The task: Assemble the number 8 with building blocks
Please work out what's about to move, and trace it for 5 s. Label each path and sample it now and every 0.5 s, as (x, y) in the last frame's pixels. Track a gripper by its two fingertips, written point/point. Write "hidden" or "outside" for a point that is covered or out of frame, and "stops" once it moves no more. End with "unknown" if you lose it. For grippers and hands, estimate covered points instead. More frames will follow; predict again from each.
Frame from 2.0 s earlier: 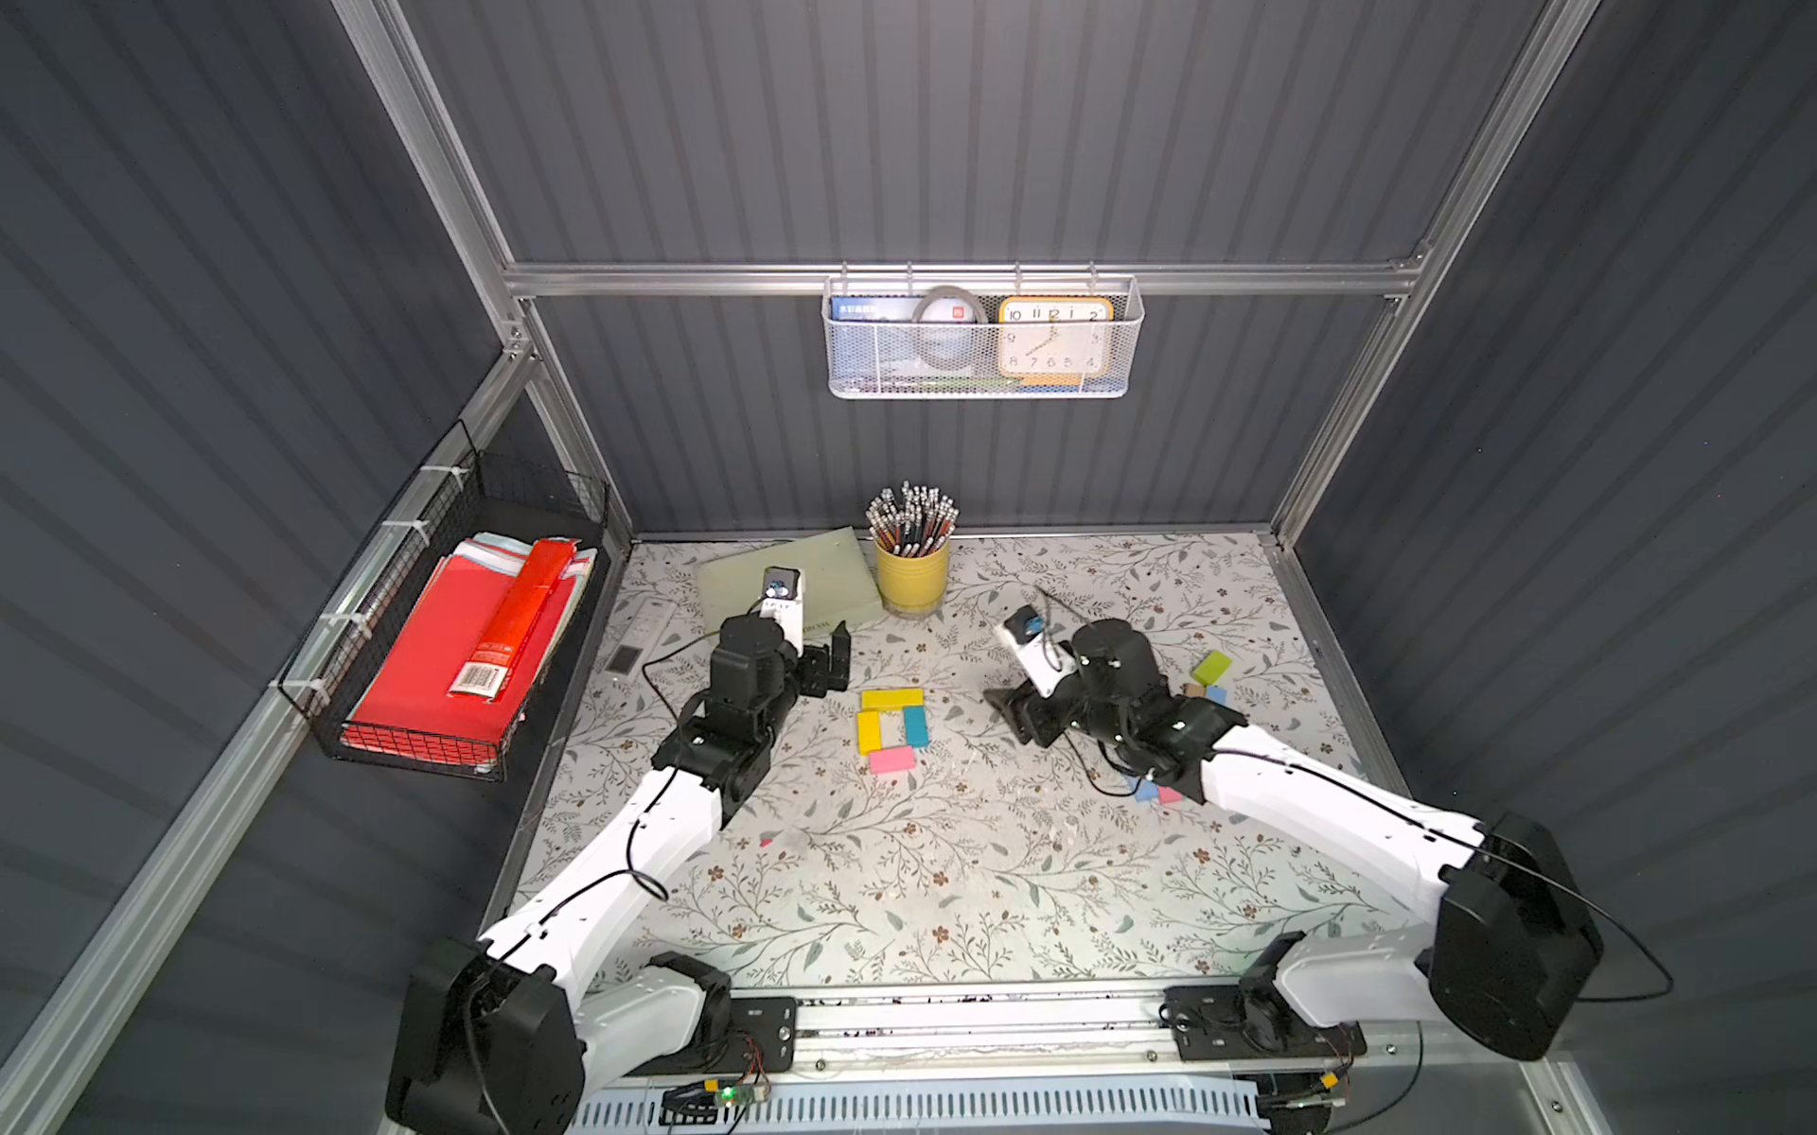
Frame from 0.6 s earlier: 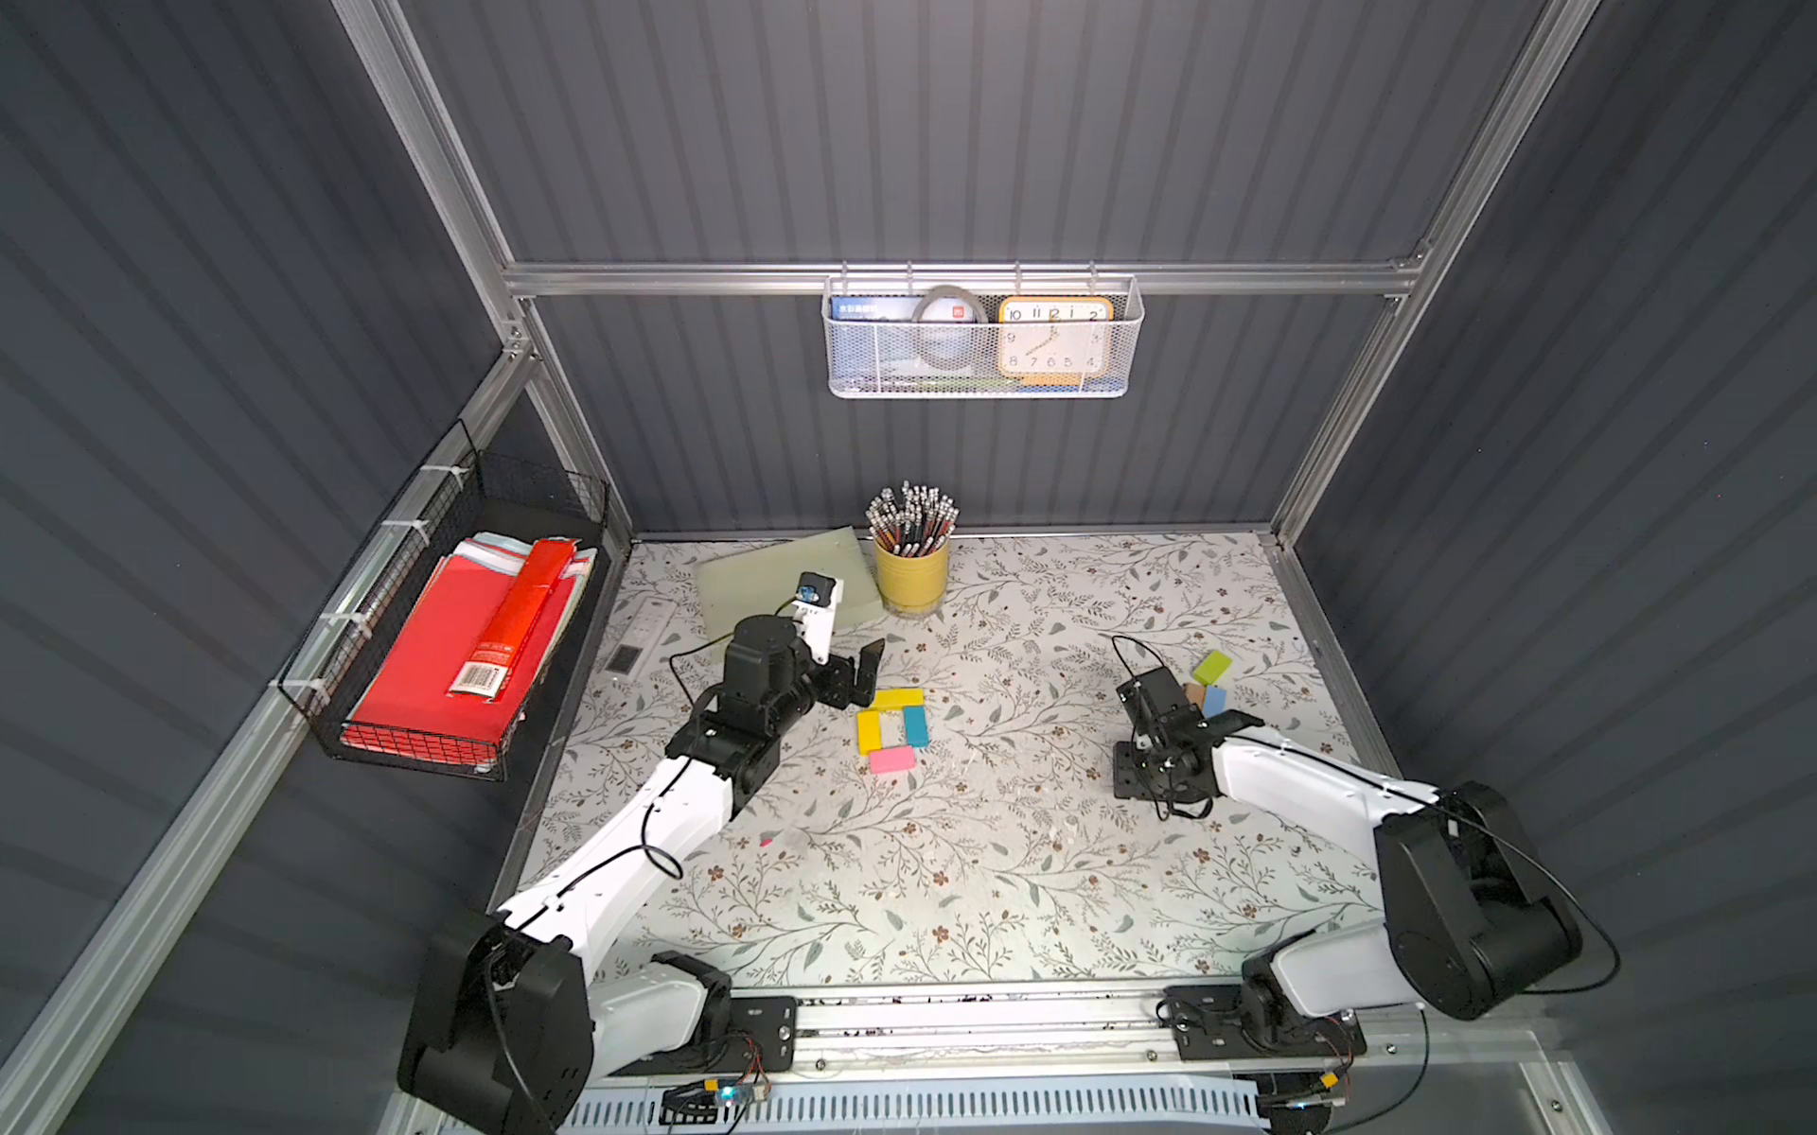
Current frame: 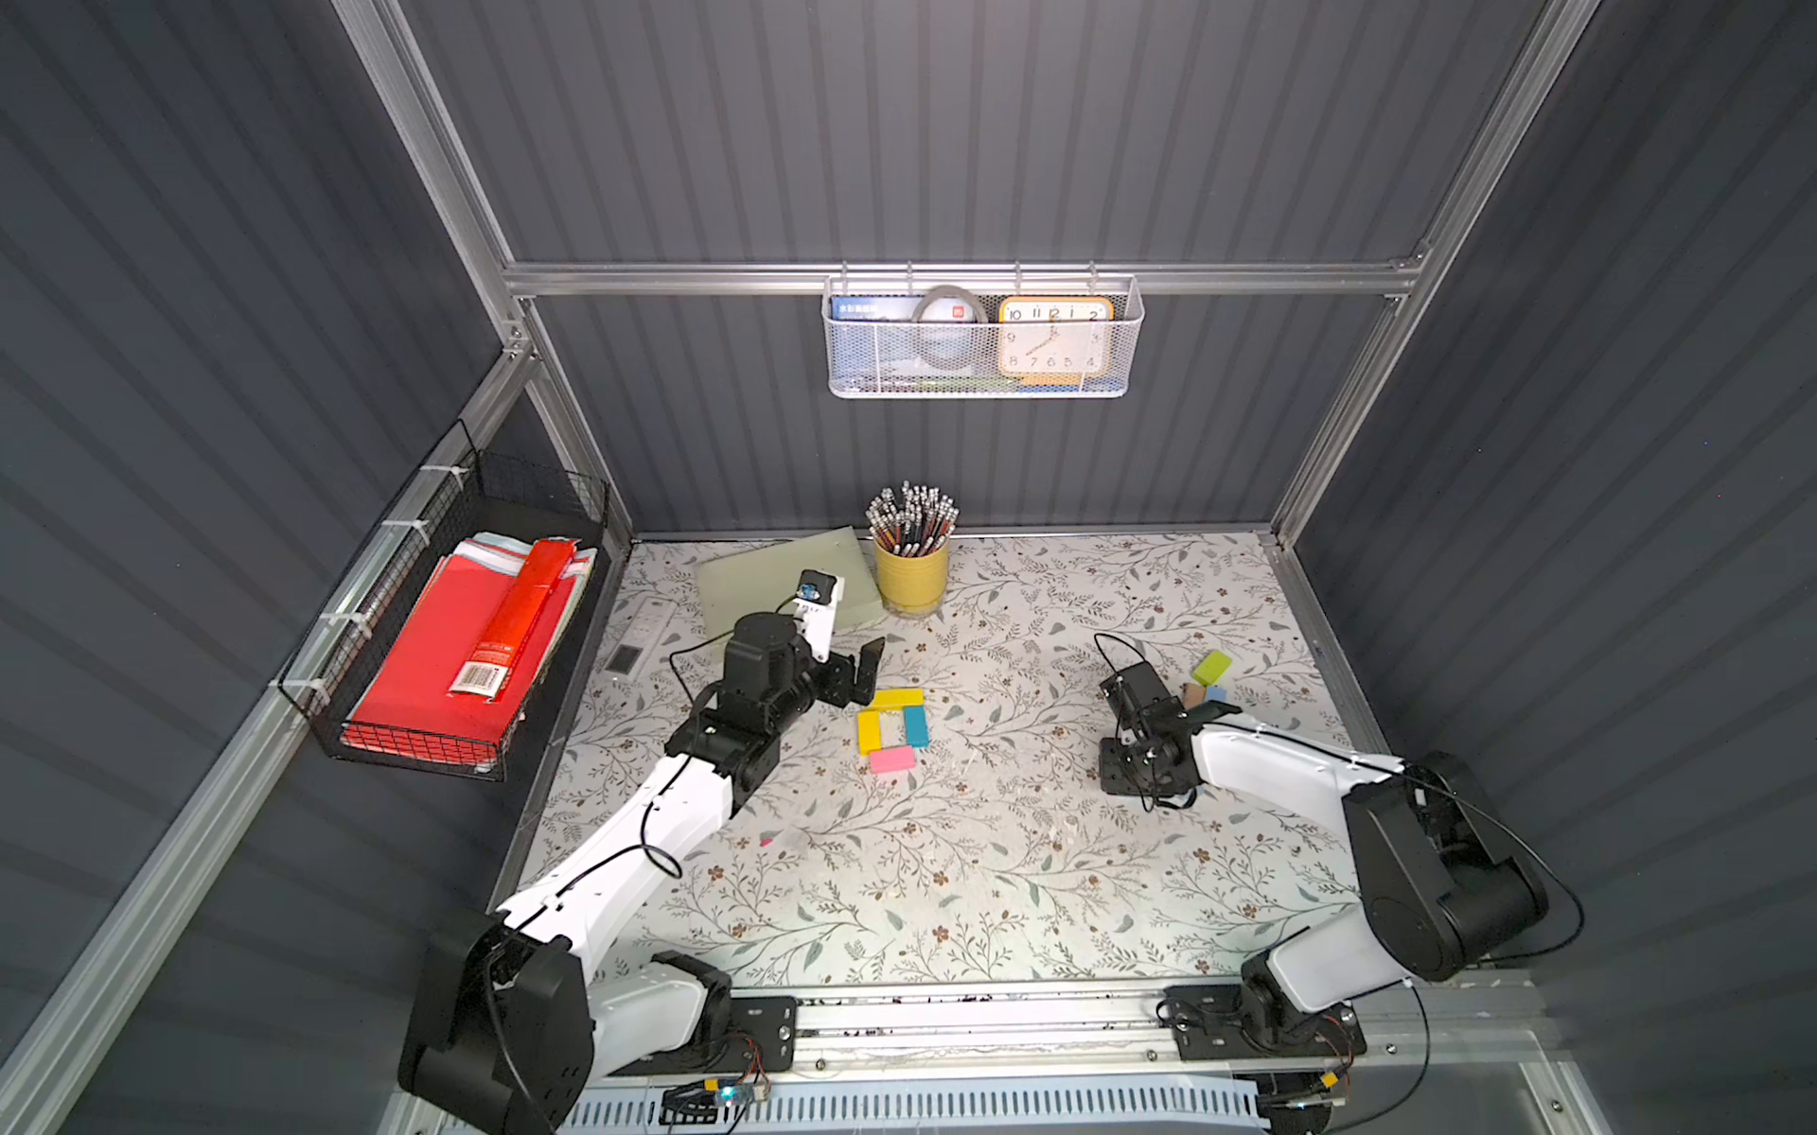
robot's left gripper: (816, 621)/(884, 643) (814, 622)/(882, 644) (768, 624)/(843, 628) (722, 617)/(802, 607) stops
robot's right gripper: (1111, 777)/(1136, 779) (1083, 776)/(1104, 777) (907, 771)/(928, 771) (854, 817)/(876, 816) (861, 818)/(882, 818) (856, 810)/(880, 811) (854, 808)/(884, 808) (859, 803)/(884, 803) (858, 800)/(881, 799) (850, 796)/(886, 795) (895, 749)/(943, 750)

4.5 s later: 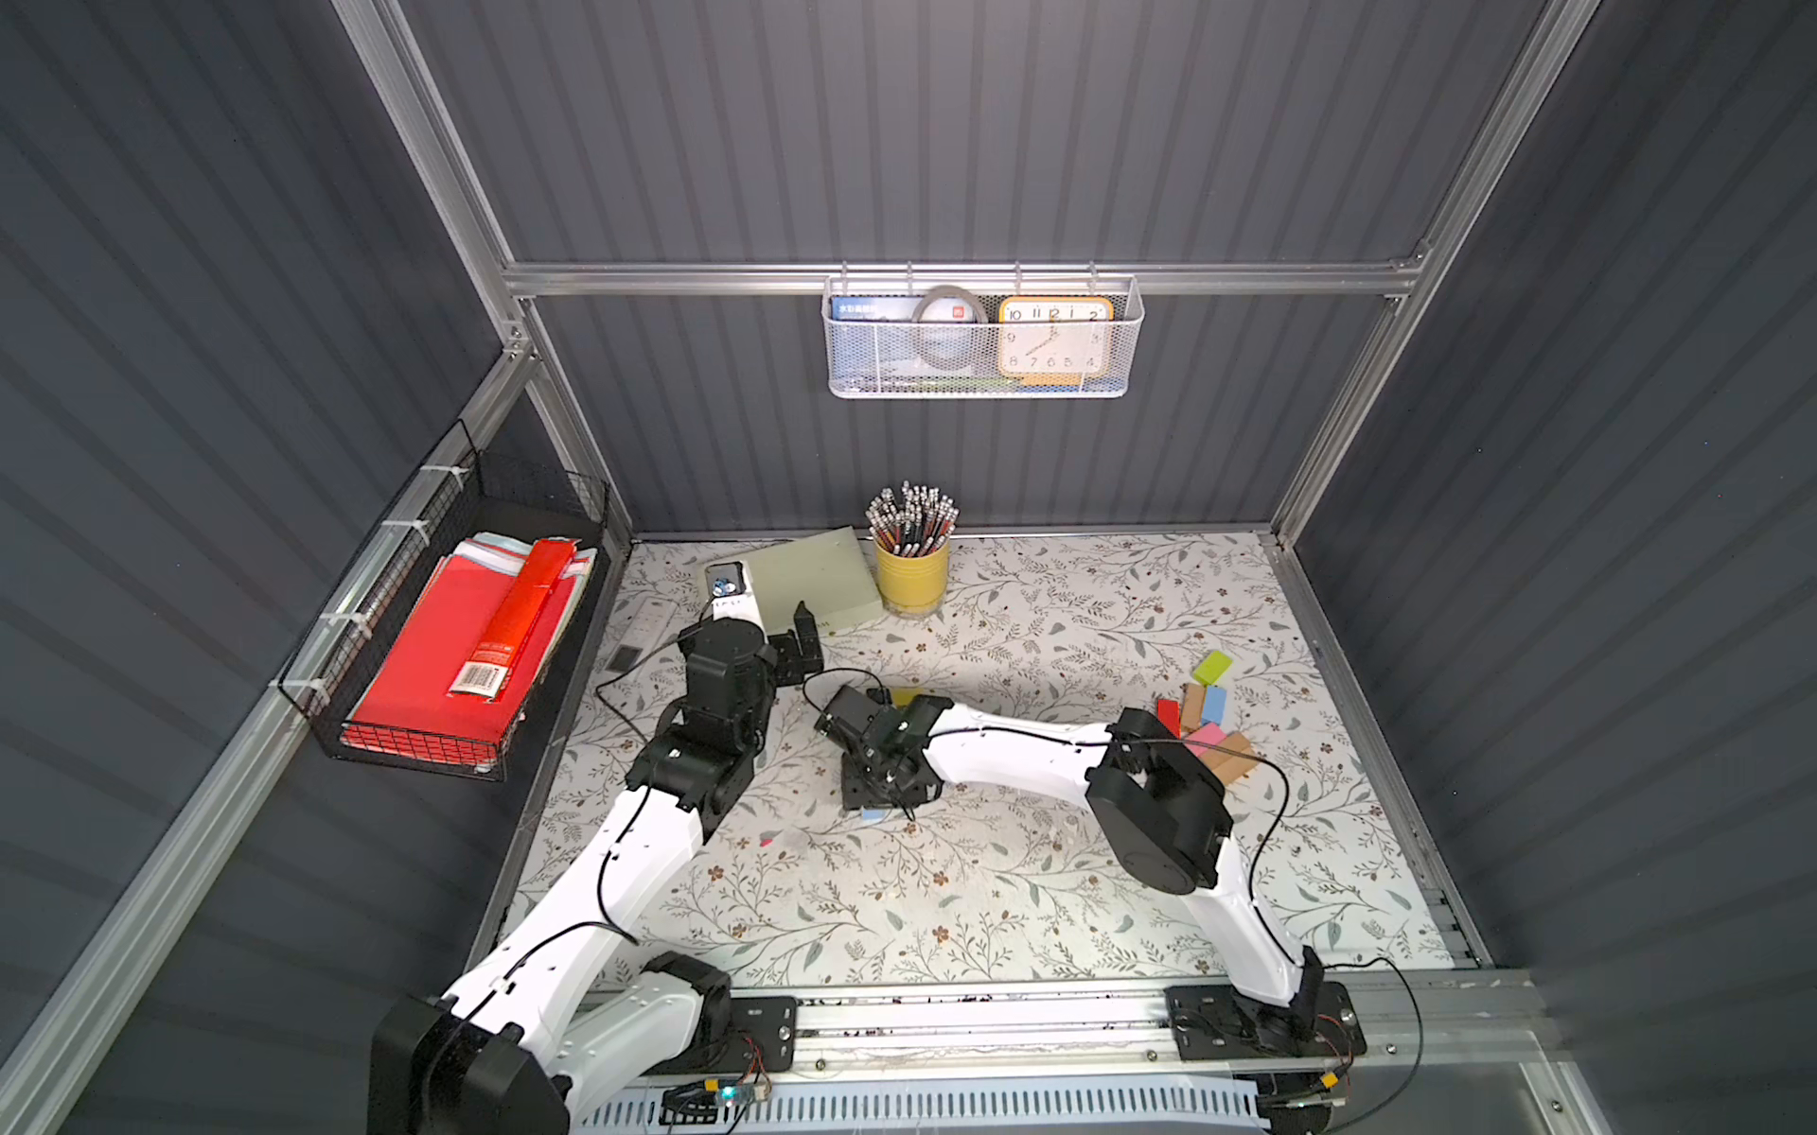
robot's left gripper: (723, 617)/(802, 607) (725, 617)/(805, 608) (736, 617)/(814, 611) (757, 612)/(834, 613) stops
robot's right gripper: (850, 796)/(886, 795) (895, 749)/(943, 750) (946, 741)/(995, 744) (1068, 719)/(1135, 739) (1130, 751)/(1182, 762) (1135, 757)/(1174, 761) (1136, 766)/(1168, 769) (1119, 753)/(1140, 755) (968, 761)/(989, 760) (922, 805)/(943, 803) (912, 805)/(933, 802)

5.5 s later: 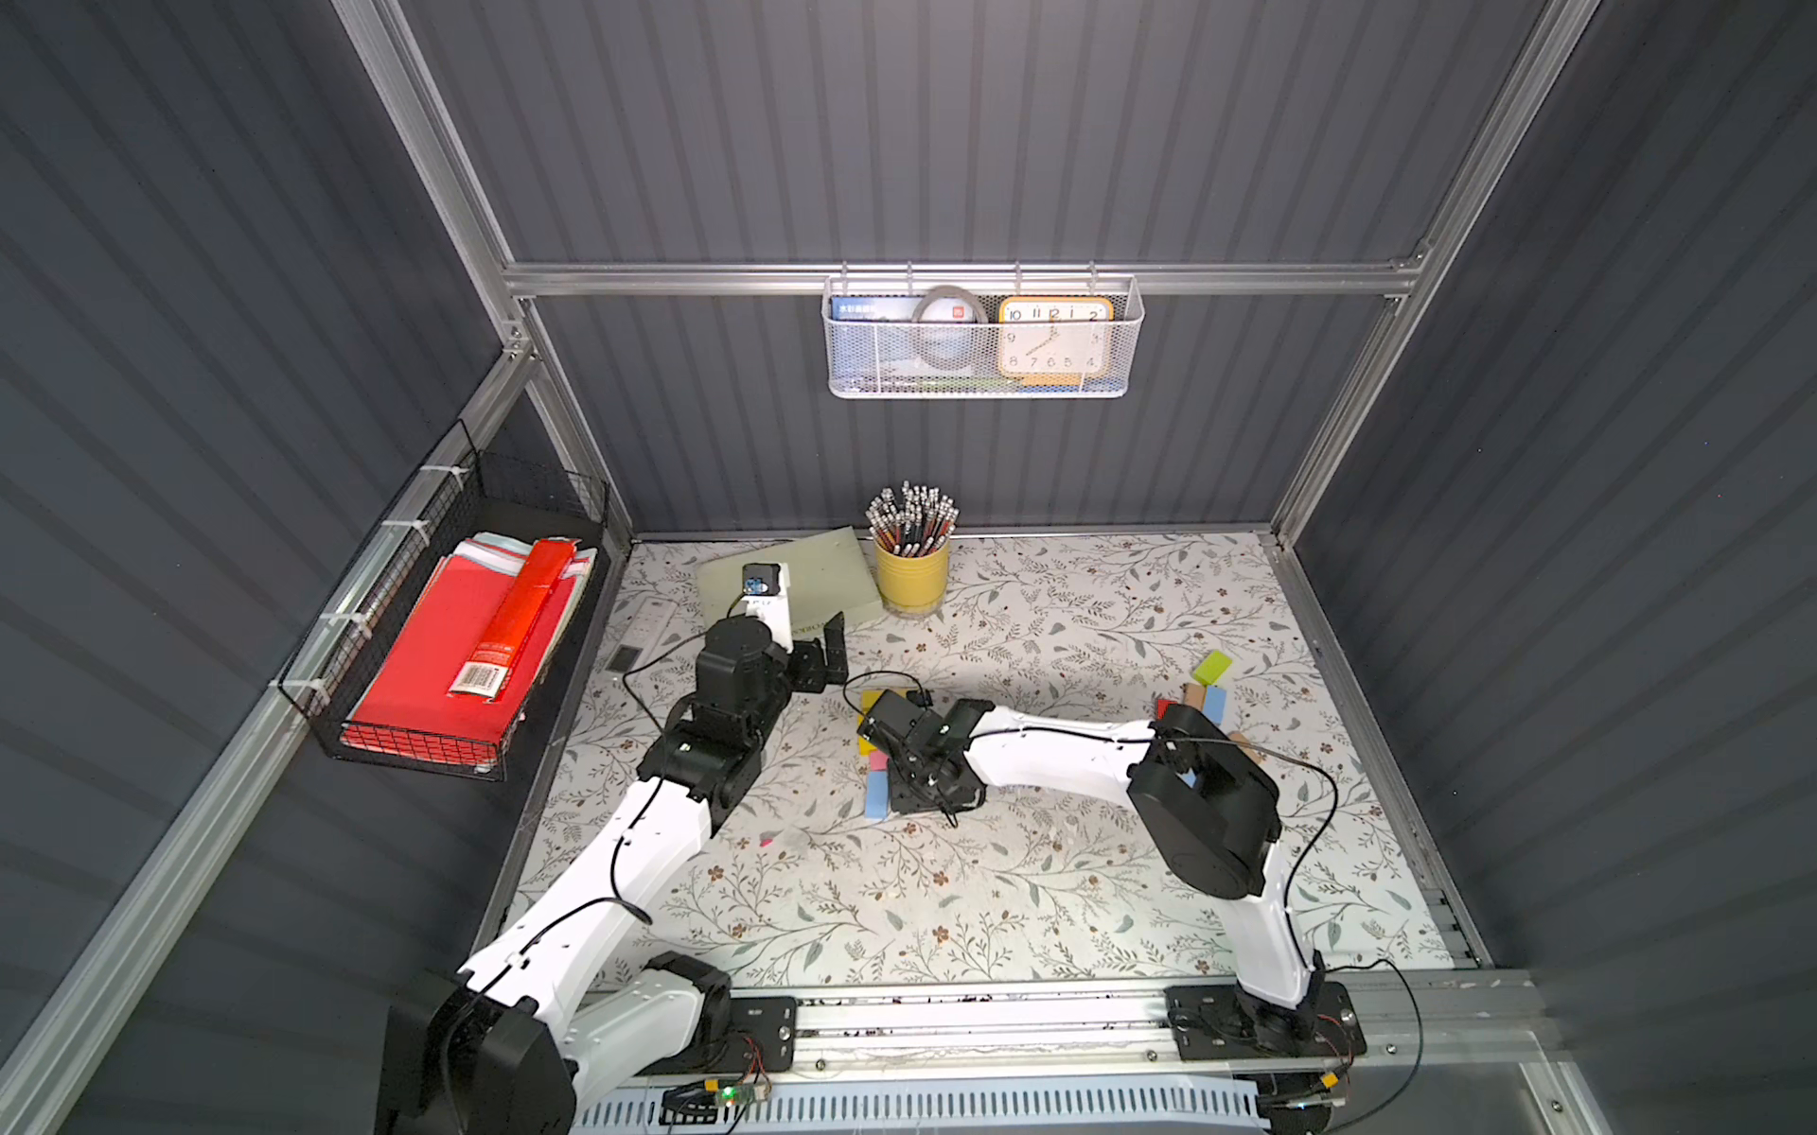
light blue block: hidden hidden hidden hidden (1187, 780) (1187, 780) hidden hidden hidden hidden (908, 848)
robot's left gripper: (765, 613)/(841, 617) (765, 613)/(841, 617) (765, 613)/(841, 617) (765, 613)/(841, 617) (771, 617)/(846, 622) (833, 639)/(903, 659) (839, 640)/(907, 666) (839, 643)/(907, 670) (824, 643)/(894, 661) (808, 641)/(877, 653) (802, 643)/(872, 655)
robot's right gripper: (906, 797)/(928, 795) (908, 796)/(932, 794) (904, 796)/(937, 794) (903, 778)/(951, 776) (1022, 729)/(1073, 740) (1140, 738)/(1191, 760) (1160, 770)/(1205, 784) (1166, 774)/(1195, 781) (1082, 726)/(1102, 723) (976, 774)/(988, 756) (922, 844)/(924, 820)

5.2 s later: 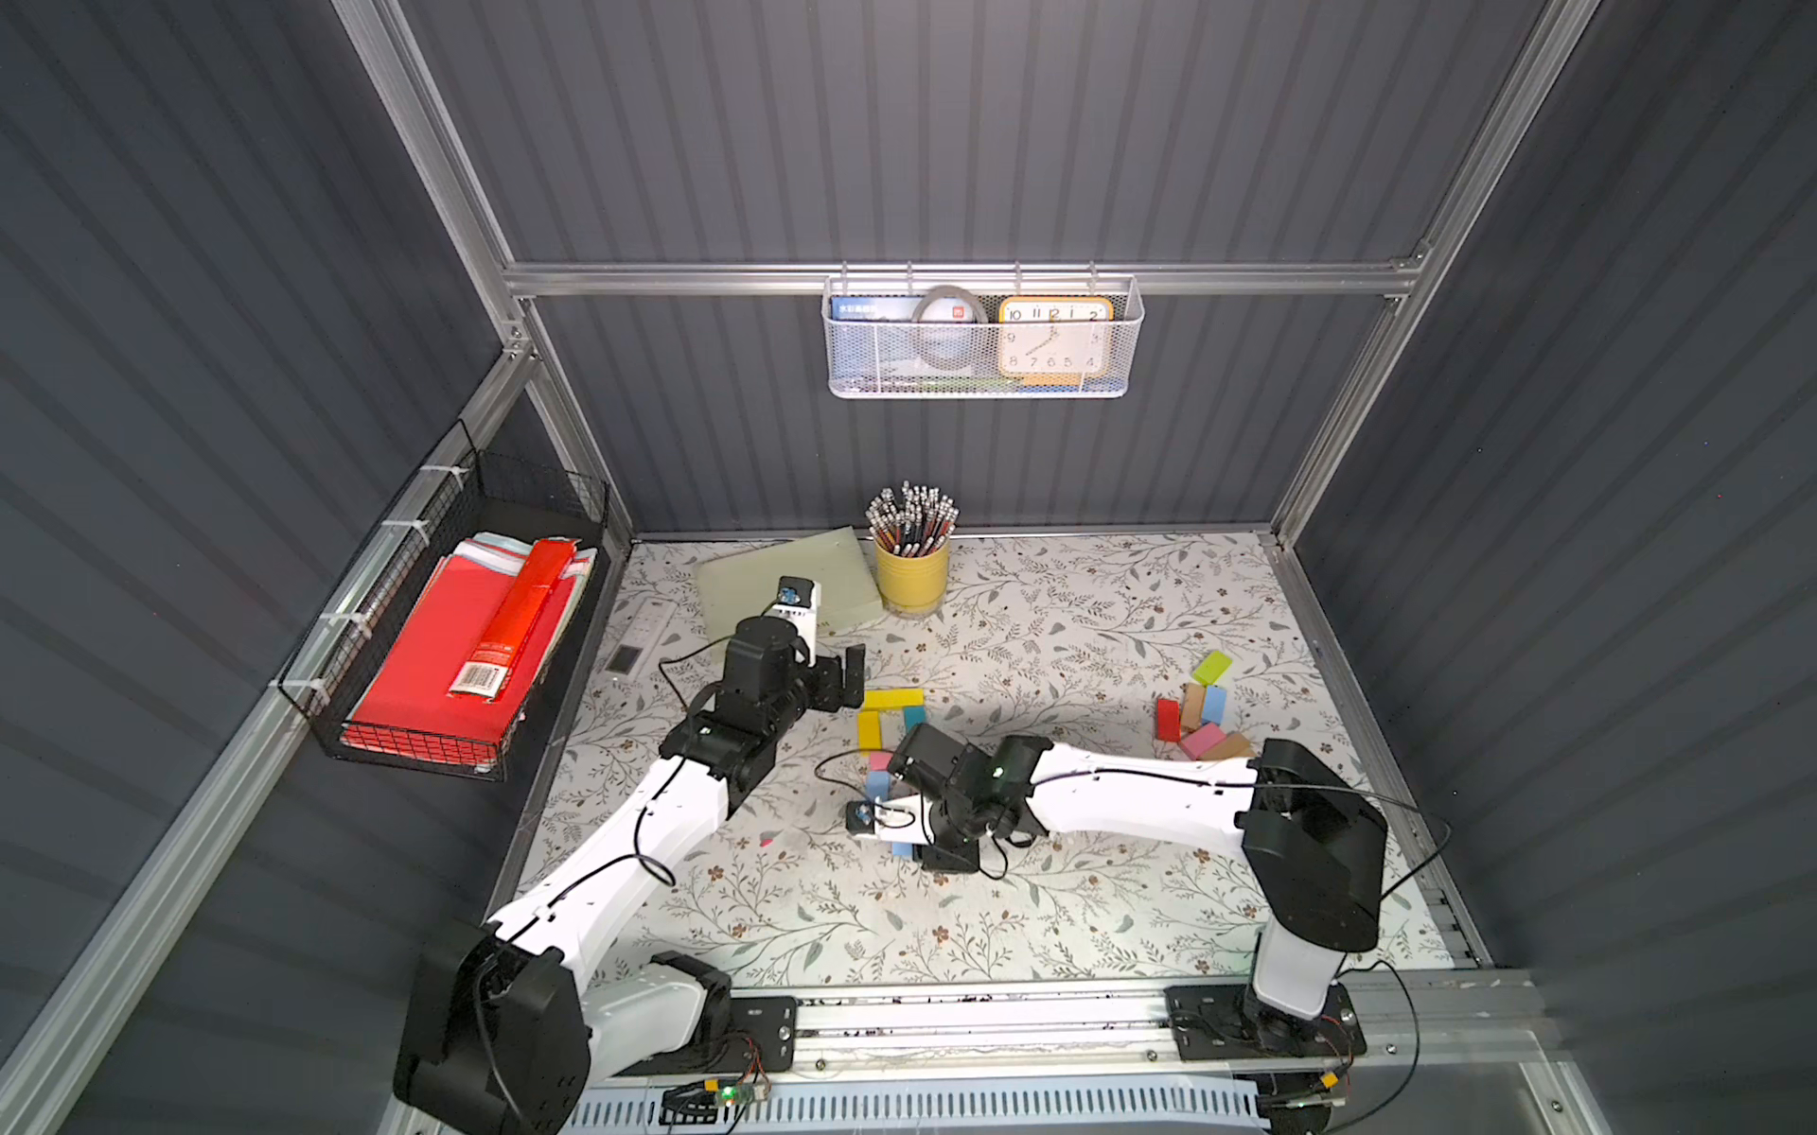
robot's left gripper: (792, 640)/(863, 650) (773, 641)/(847, 646) (773, 642)/(847, 648) (773, 642)/(847, 648) (773, 642)/(847, 648) (760, 641)/(834, 643) (727, 639)/(803, 630) stops
robot's right gripper: (918, 856)/(918, 833) (913, 859)/(911, 835) (906, 848)/(903, 817) (905, 841)/(902, 808) (902, 841)/(898, 800) (841, 807)/(874, 750) (829, 811)/(887, 800) (824, 797)/(886, 792) stops

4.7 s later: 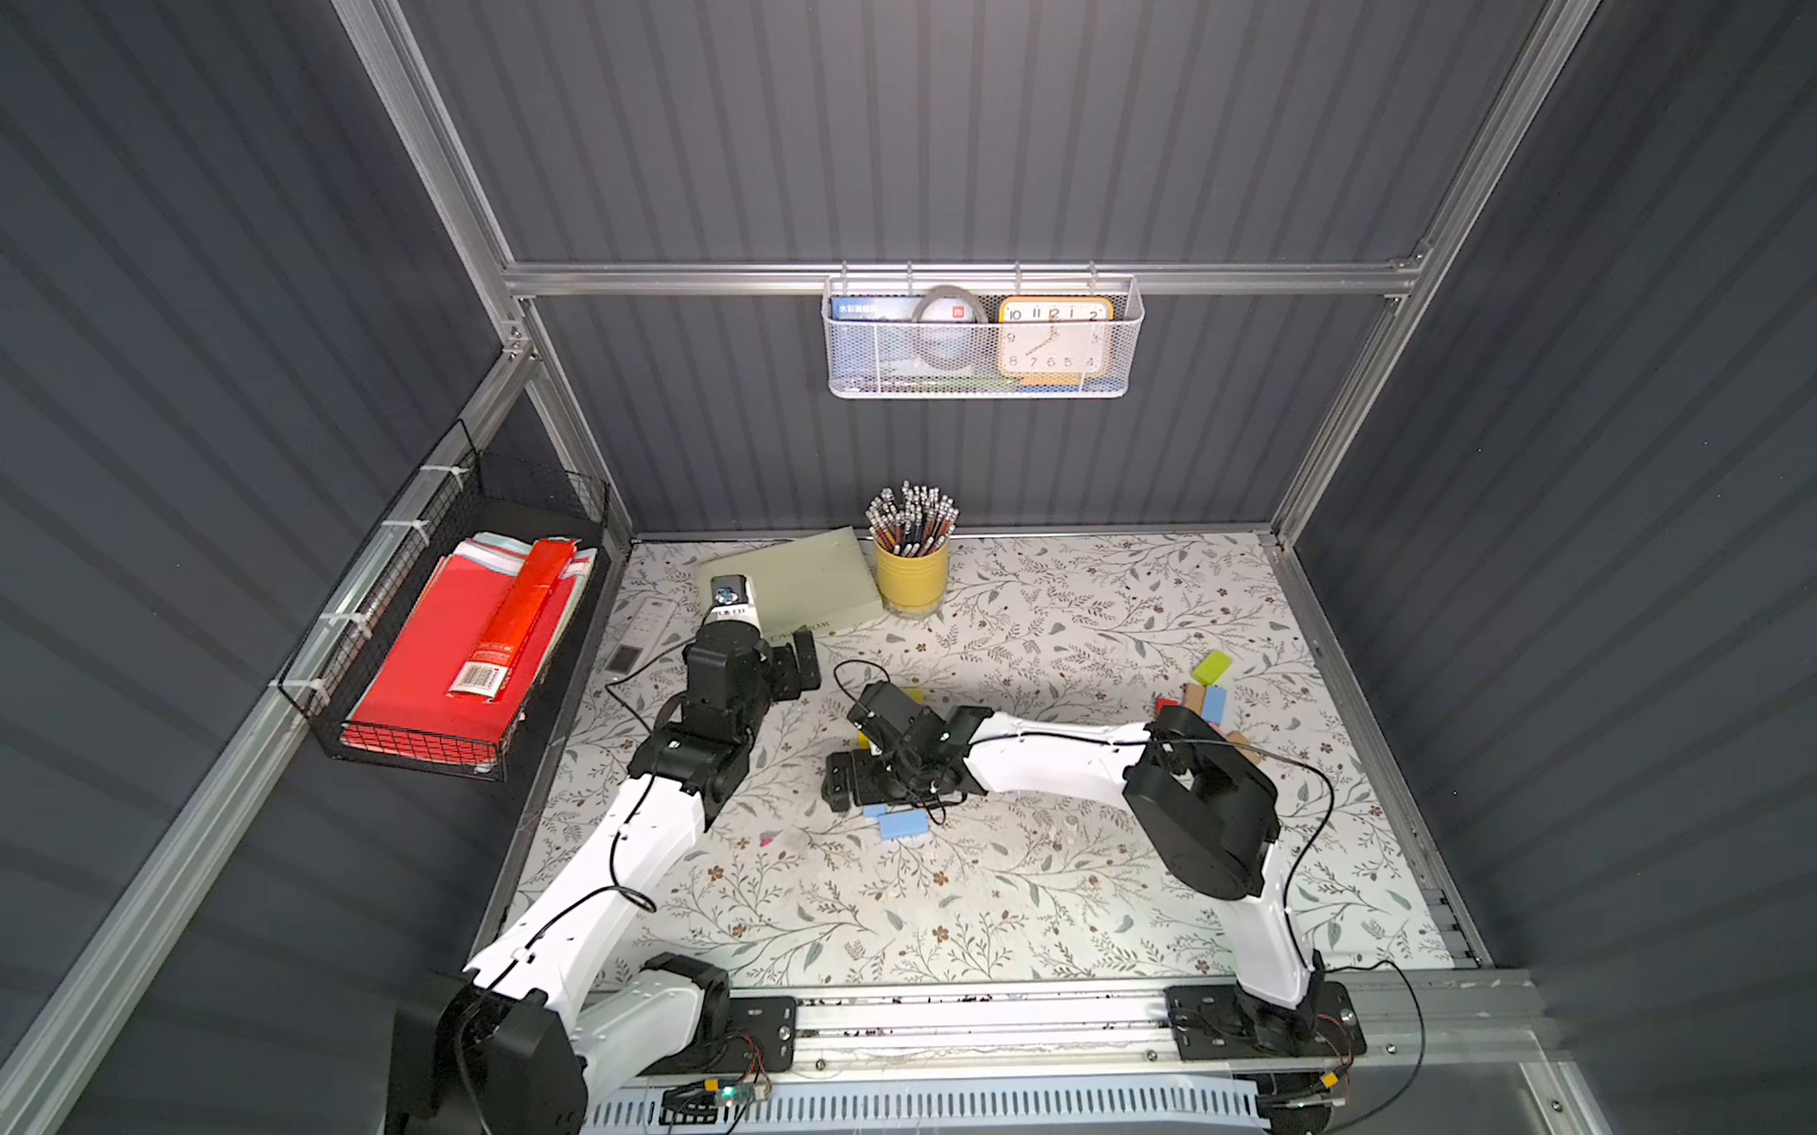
robot's left gripper: (730, 640)/(806, 632) (730, 640)/(806, 632) (731, 640)/(806, 632) (730, 640)/(806, 632) (855, 610)/(922, 633) (1005, 611)/(1059, 649) (1109, 661)/(1164, 689) (1127, 708)/(1179, 728) (1135, 709)/(1186, 729) (1119, 707)/(1152, 723) (1100, 721)/(1117, 731)
robot's right gripper: (823, 795)/(885, 789) (823, 793)/(885, 787) (820, 793)/(881, 787) (839, 742)/(904, 736) (1048, 687)/(1115, 701) (1179, 681)/(1241, 713) (1240, 686)/(1300, 727) (1230, 689)/(1288, 726) (1222, 696)/(1280, 731) (1216, 697)/(1273, 731) (1205, 690)/(1257, 719)

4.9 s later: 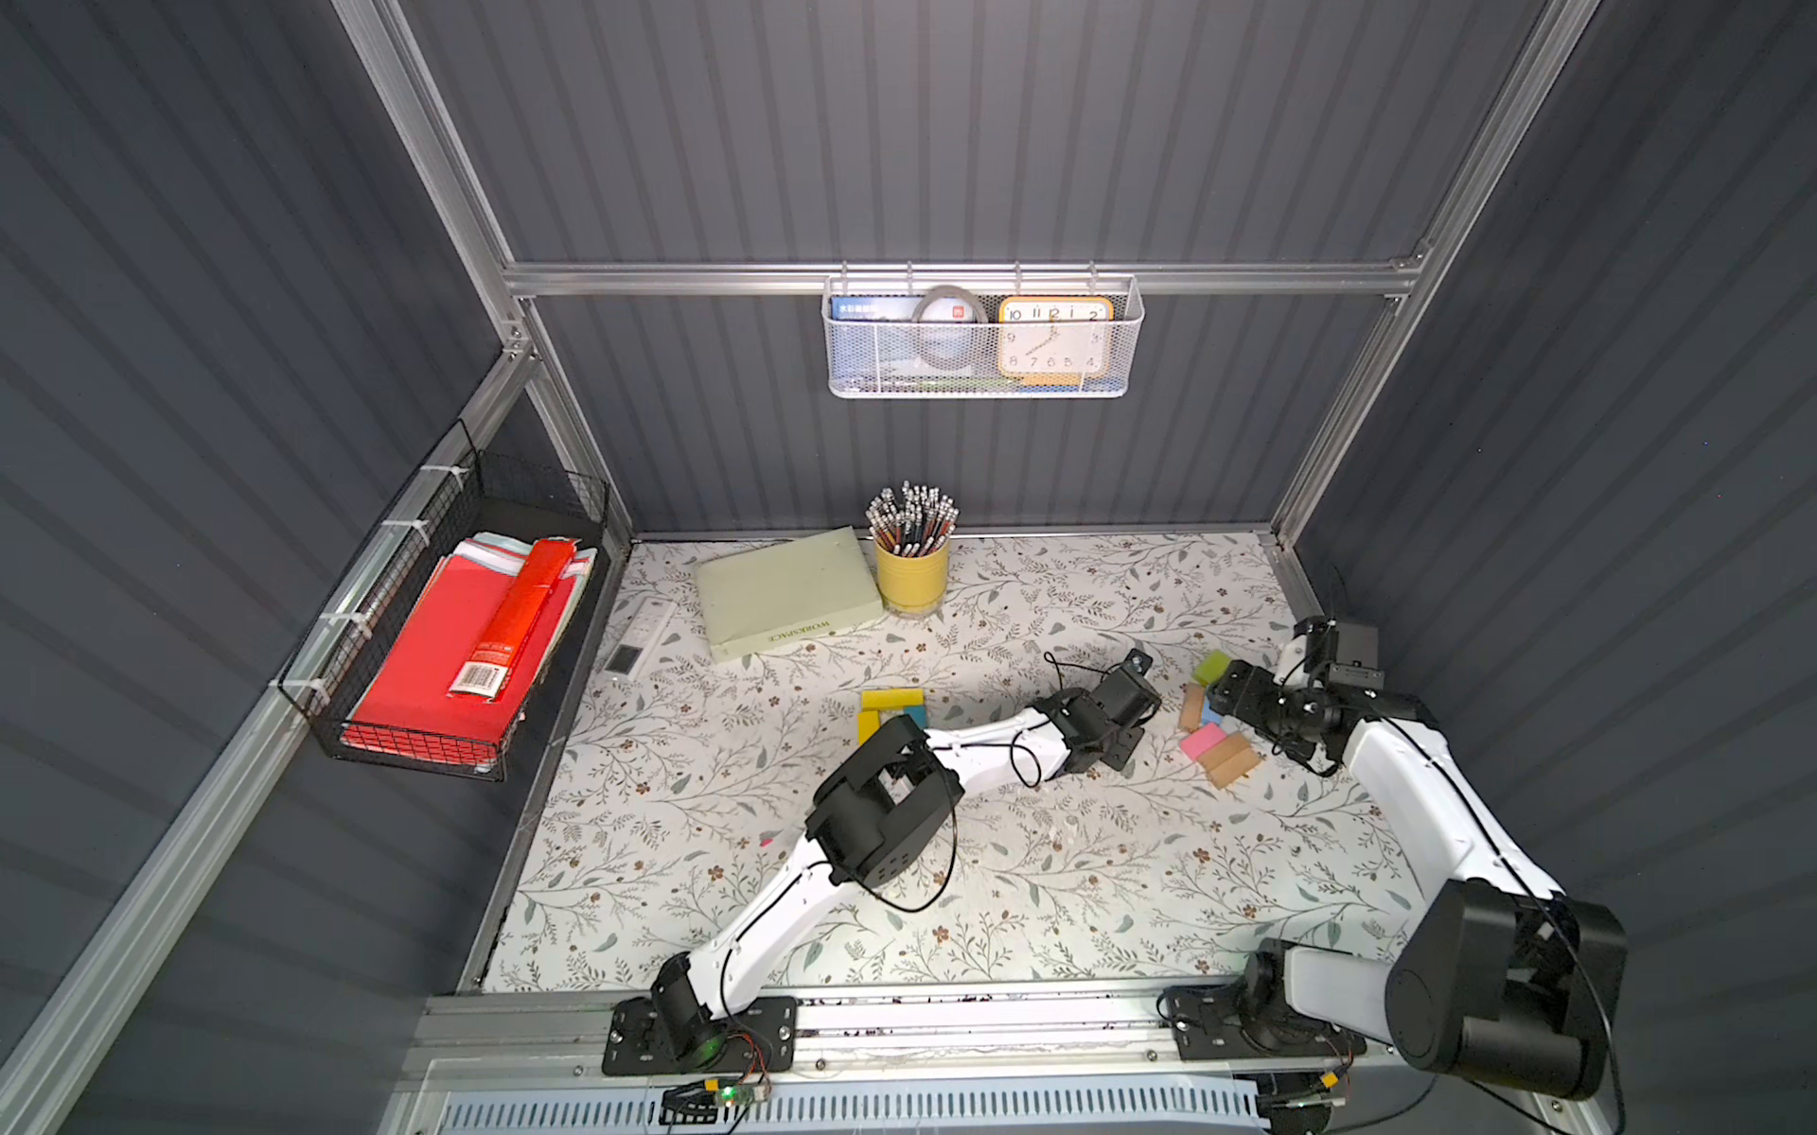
red block: hidden hidden hidden (1067, 729) (1067, 729) (1065, 729) (1040, 711) (1015, 688) stops
robot's left gripper: (1104, 718)/(1122, 728) (1050, 735)/(1067, 749) (1018, 640)/(1077, 676) (855, 604)/(924, 621) (844, 628)/(913, 646) stops
robot's right gripper: (1208, 692)/(1261, 722) (1154, 680)/(1205, 697) (1103, 679)/(1147, 656) (1066, 749)/(1075, 693) (1070, 740)/(1069, 698) (1062, 747)/(1059, 714) (1037, 728)/(1035, 708) (1004, 698)/(1001, 679) (1003, 696)/(1000, 674) (1014, 699)/(1012, 678) (1018, 706)/(1017, 659)

